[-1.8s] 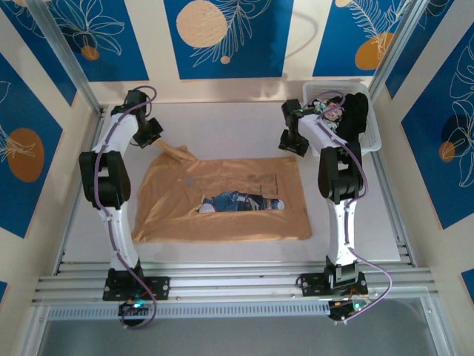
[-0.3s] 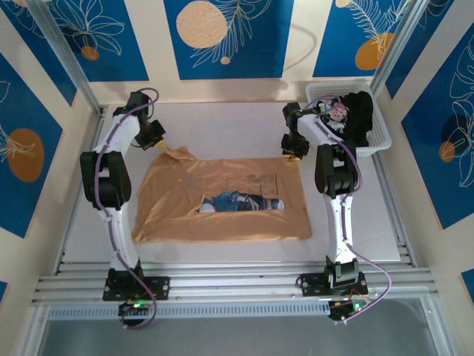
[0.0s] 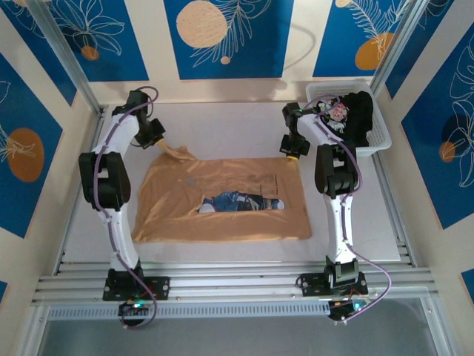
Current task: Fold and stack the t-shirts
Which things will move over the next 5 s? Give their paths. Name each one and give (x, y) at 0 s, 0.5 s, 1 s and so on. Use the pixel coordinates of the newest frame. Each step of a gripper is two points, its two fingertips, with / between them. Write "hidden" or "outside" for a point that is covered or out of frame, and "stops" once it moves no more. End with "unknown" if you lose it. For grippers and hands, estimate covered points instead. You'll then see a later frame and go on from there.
tan t-shirt: (221, 198) (221, 199) (221, 210) stops
robot's left gripper: (161, 140)/(161, 140) (152, 147)/(152, 147) (140, 183)/(140, 183) (135, 213)/(135, 213) (136, 222)/(136, 222) (135, 231)/(142, 225) (138, 195)/(148, 186) (146, 190)/(151, 186) (139, 194)/(140, 194) (134, 202)/(141, 196) (166, 217)/(176, 212)
robot's right gripper: (293, 157)/(293, 157) (290, 152)/(291, 152) (301, 172)/(302, 173) (301, 184)/(301, 184) (303, 192)/(304, 192) (306, 195)/(312, 196) (297, 188)/(301, 189) (293, 194)/(298, 196) (295, 196)/(299, 197) (286, 186)/(295, 188) (259, 184)/(268, 186)

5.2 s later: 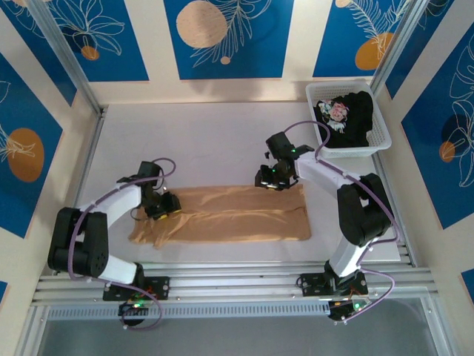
tan t-shirt: (221, 214) (221, 214) (221, 214) (221, 215) (221, 215) (221, 215) (221, 215) (221, 215) (221, 215) (221, 214) (230, 200)
robot's left gripper: (169, 214)/(178, 210) (175, 211)/(175, 211) (184, 224)/(184, 224) (187, 231)/(196, 224) (155, 232)/(166, 223) (153, 226)/(161, 222) (157, 222)/(157, 221) (155, 225)/(155, 225) (154, 199)/(154, 199) (141, 197)/(152, 195) (163, 216)/(168, 214)
robot's right gripper: (259, 185)/(267, 187) (259, 186)/(267, 187) (259, 187)/(267, 188) (261, 190)/(269, 191) (278, 193)/(285, 195) (277, 192)/(285, 195) (276, 192)/(284, 194) (274, 188)/(282, 191) (274, 188)/(282, 190) (275, 188)/(282, 191) (284, 194)/(288, 195)

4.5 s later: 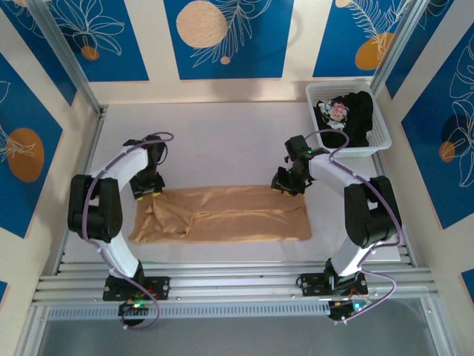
tan t-shirt: (221, 214) (230, 200) (240, 186) (243, 179) (242, 179) (239, 179) (227, 175) stops
robot's left gripper: (141, 198)/(152, 195) (163, 216)/(168, 213) (184, 169)/(189, 166) (223, 125)/(228, 118) (212, 146)/(220, 139) (217, 182)/(224, 177) (201, 175)/(211, 169) (187, 243)/(202, 235) (189, 245)/(198, 241) (190, 244)/(199, 240) (203, 236)/(203, 236)
robot's right gripper: (275, 188)/(282, 191) (284, 193)/(288, 195) (295, 196)/(299, 198) (265, 221)/(270, 224) (271, 196)/(278, 200) (261, 210)/(266, 212) (248, 211)/(256, 214) (257, 236)/(268, 242) (250, 235)/(260, 241) (247, 233)/(254, 237) (250, 235)/(251, 235)

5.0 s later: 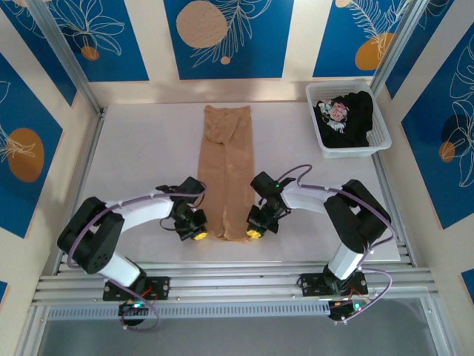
tan t-shirt: (227, 175) (228, 169) (229, 163) (230, 157) (231, 154) (231, 154) (231, 153) (231, 152) (235, 148) (239, 143) (236, 163)
robot's left gripper: (203, 236)/(204, 236) (206, 233)/(206, 233) (209, 196)/(210, 196) (206, 169)/(206, 169) (201, 164)/(212, 157) (196, 207)/(205, 198) (199, 206)/(207, 196) (204, 201)/(213, 191) (216, 181)/(216, 181) (214, 142)/(215, 142) (206, 199)/(206, 199)
robot's right gripper: (250, 235)/(251, 235) (255, 236)/(256, 236) (252, 194)/(253, 194) (252, 165)/(253, 165) (251, 152)/(262, 160) (252, 188)/(264, 196) (254, 186)/(262, 192) (255, 186)/(255, 187) (254, 187)/(255, 187) (260, 154)/(261, 155) (259, 199)/(259, 200)

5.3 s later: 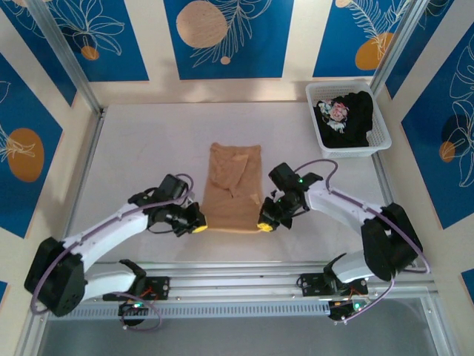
tan t-shirt: (234, 190) (236, 192) (237, 191) (238, 189) (237, 187) (212, 169) (171, 142) (144, 128) stops
robot's left gripper: (205, 225)/(205, 225) (210, 197)/(210, 197) (211, 164)/(218, 156) (225, 187)/(235, 177) (239, 218)/(245, 203) (236, 191)/(236, 191) (178, 160)/(178, 160) (149, 144)/(149, 144) (126, 147)/(140, 126) (118, 176)/(141, 158) (126, 198)/(153, 194)
robot's right gripper: (261, 226)/(262, 226) (266, 209)/(266, 209) (252, 149)/(260, 159) (265, 157)/(277, 167) (276, 185)/(286, 196) (279, 187)/(289, 198) (278, 187)/(288, 198) (274, 188)/(284, 199) (272, 169)/(289, 188) (306, 163)/(330, 175) (307, 181)/(332, 186)

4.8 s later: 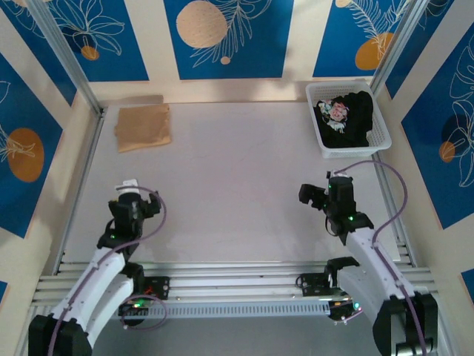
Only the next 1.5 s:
robot's left gripper: (123, 199)/(151, 193) (133, 177)/(159, 175) (138, 172)/(163, 172) (138, 171)/(163, 171)
robot's right gripper: (306, 188)/(332, 194) (307, 173)/(330, 176) (299, 169)/(322, 169) (298, 167)/(321, 166)

